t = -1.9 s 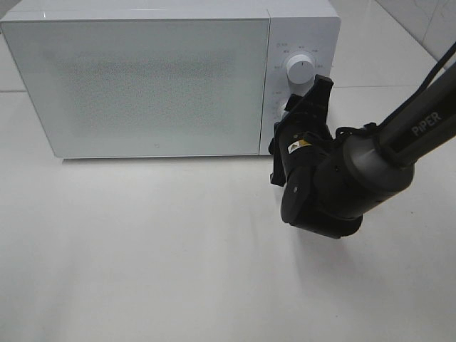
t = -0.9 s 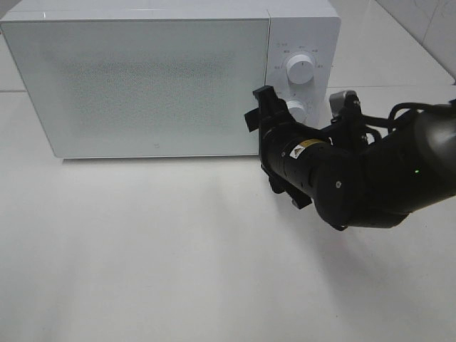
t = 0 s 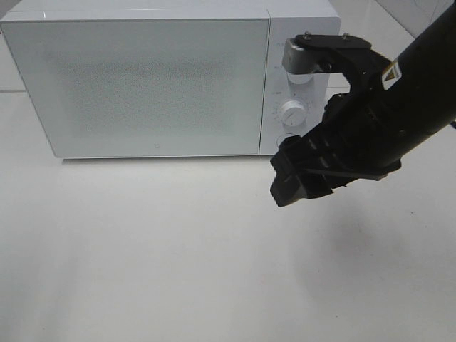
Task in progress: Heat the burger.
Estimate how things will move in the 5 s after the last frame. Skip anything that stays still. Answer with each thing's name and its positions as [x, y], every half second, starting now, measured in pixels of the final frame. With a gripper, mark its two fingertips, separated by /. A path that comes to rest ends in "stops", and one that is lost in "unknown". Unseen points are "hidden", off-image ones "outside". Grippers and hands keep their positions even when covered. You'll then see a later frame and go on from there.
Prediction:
black robot gripper: [279, 189]/[313, 178] [353, 205]/[402, 198] outside outside outside outside outside outside outside [442, 90]/[455, 87] [420, 89]/[426, 85]

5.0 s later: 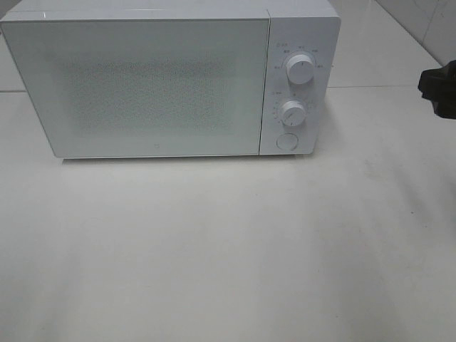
black robot gripper: [420, 89]/[426, 85] [386, 119]/[391, 116] [351, 149]/[357, 147] [325, 174]/[331, 173] [335, 180]/[340, 181] [344, 185]/[348, 189] [337, 176]/[338, 183] [309, 149]/[310, 156] [295, 143]/[296, 150] [289, 140]/[290, 147] [287, 139]/[288, 145]

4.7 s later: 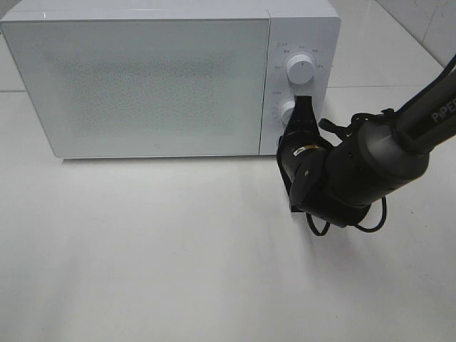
white microwave door: [145, 87] [145, 87] [145, 87] [145, 87] [142, 93] [136, 108] [107, 137] [57, 165] [31, 179] stops
black robot gripper: [287, 139]/[288, 145] [287, 139]/[287, 145] [287, 138]/[287, 145] [287, 138]/[287, 144] [286, 138]/[286, 144] [285, 137]/[285, 143] [285, 137]/[285, 143] [285, 137]/[285, 143] [284, 137]/[284, 143] [278, 141]/[280, 147] [260, 152]/[263, 157]

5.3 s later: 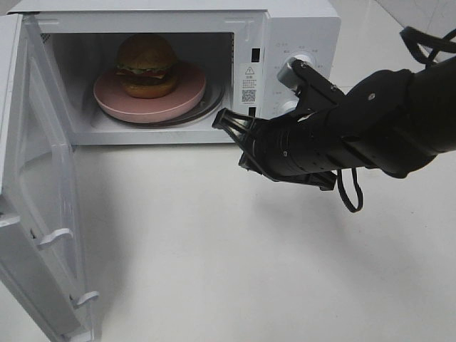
black robot gripper: [240, 160]/[244, 164] [217, 203]/[224, 204] [255, 195]/[260, 191] [279, 188]/[282, 181] [264, 182]/[269, 175] [249, 177]/[255, 169] [222, 166]/[228, 157] [188, 155]/[192, 143] [174, 139]/[177, 122] [170, 133]/[173, 117] [168, 135]/[170, 121]

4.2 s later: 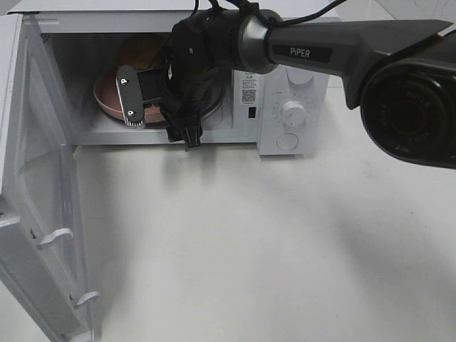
burger: [147, 66] [147, 70] [146, 74] [147, 78] [167, 89] [186, 100] [230, 111] [279, 122] [403, 107] [455, 101] hidden
pink plate: [150, 92] [149, 96] [148, 101] [150, 105] [170, 119] [190, 134] [236, 152] [289, 171] [406, 160] [455, 144] hidden
black robot gripper: [172, 133]/[175, 114] [170, 134]/[172, 118] [167, 135]/[169, 123] [167, 137]/[169, 127] [192, 154]/[194, 144] [217, 172]/[219, 162] [271, 202]/[269, 191] [333, 236]/[326, 222] [436, 237]/[430, 217] outside [455, 264]/[455, 249]

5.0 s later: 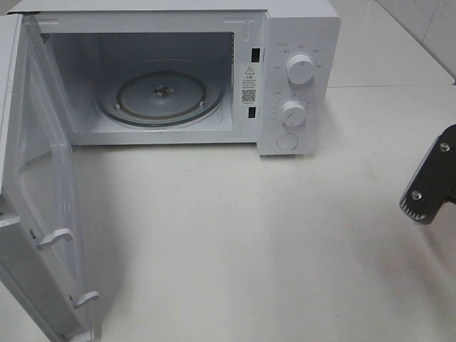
black robot gripper: [455, 264]/[455, 249] [448, 271]/[449, 257] [439, 278]/[441, 264] [432, 292]/[438, 266] [406, 271]/[425, 256] outside outside outside outside outside outside

